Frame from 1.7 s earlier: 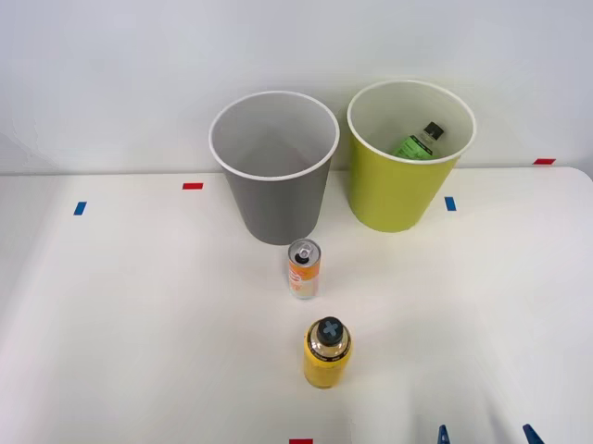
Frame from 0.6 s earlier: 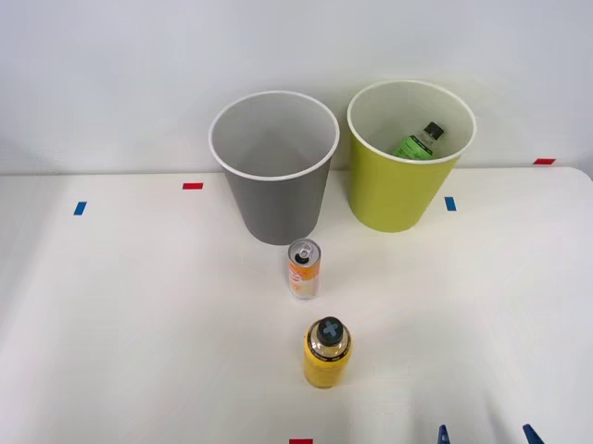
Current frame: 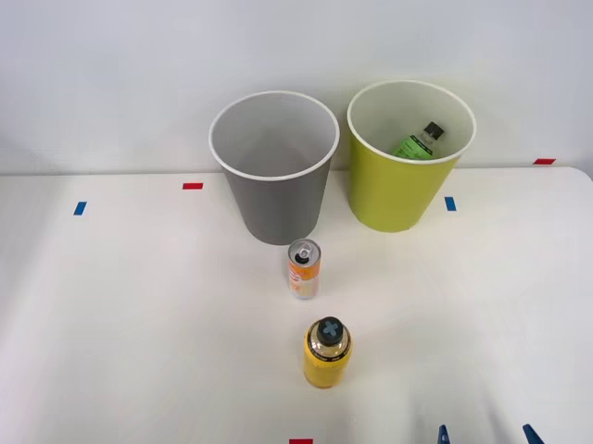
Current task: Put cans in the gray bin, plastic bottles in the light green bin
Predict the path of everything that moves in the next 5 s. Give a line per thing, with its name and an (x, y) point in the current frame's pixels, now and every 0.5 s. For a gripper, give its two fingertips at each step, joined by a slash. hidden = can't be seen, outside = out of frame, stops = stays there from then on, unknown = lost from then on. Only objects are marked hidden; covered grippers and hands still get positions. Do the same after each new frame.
robot's right gripper: (447, 431)/(524, 430) (447, 431)/(524, 430) (446, 431)/(524, 430) (437, 426)/(510, 419) outside/(468, 408) (374, 437)/(435, 387) (359, 416)/(416, 368) (328, 392)/(381, 342) (304, 376)/(354, 326) (288, 365)/(337, 315) (279, 360)/(328, 310)

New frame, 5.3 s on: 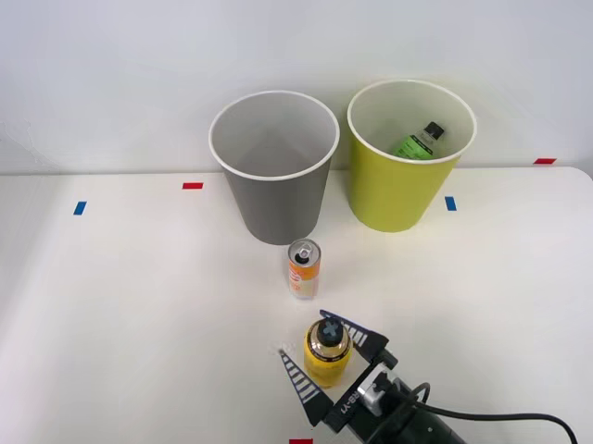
yellow-label plastic bottle: (328, 353) (326, 352) (344, 343) (335, 307) (336, 242) (356, 164) (370, 98) (375, 55) (391, 37) (409, 25) (417, 47)
robot's right gripper: (286, 351)/(320, 317) (305, 339)/(314, 330) (320, 328)/(330, 320) (307, 289)/(317, 281) (311, 222)/(322, 215) (332, 150)/(344, 143) (346, 81)/(359, 77) (355, 41)/(367, 39) (374, 14)/(386, 12) (397, 11)/(409, 9) (403, 10)/(425, 7)

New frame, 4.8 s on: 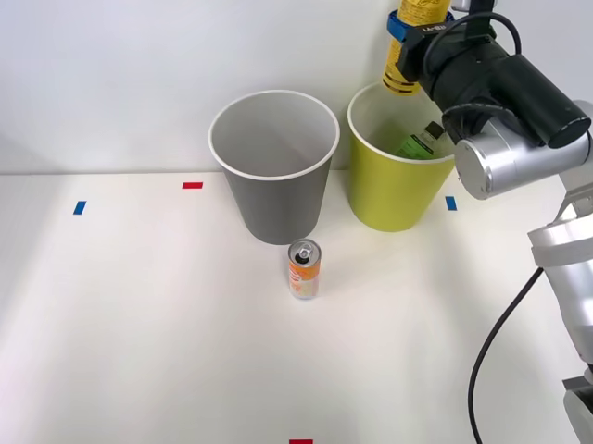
yellow-label plastic bottle: (419, 19) (415, 87) (411, 146) stops
green-label plastic bottle: (410, 154) (415, 159) (420, 164) stops
robot's right gripper: (406, 9)/(417, 8) (390, 13)/(445, 4) (383, 29)/(447, 17) (391, 66)/(458, 50) (412, 132)/(484, 115) (436, 203)/(507, 189) (447, 236)/(516, 234) (453, 260)/(522, 260) (453, 287)/(527, 286) (439, 309)/(512, 306) (421, 352)/(499, 342)

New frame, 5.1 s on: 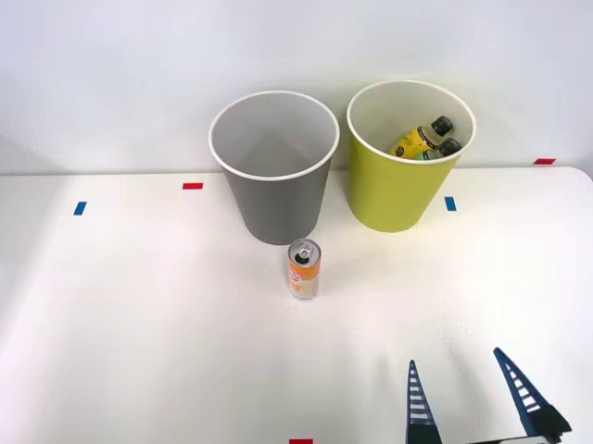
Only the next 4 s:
robot's right gripper: (416, 364)/(495, 353) (402, 408)/(477, 396) (400, 429)/(474, 416) stops

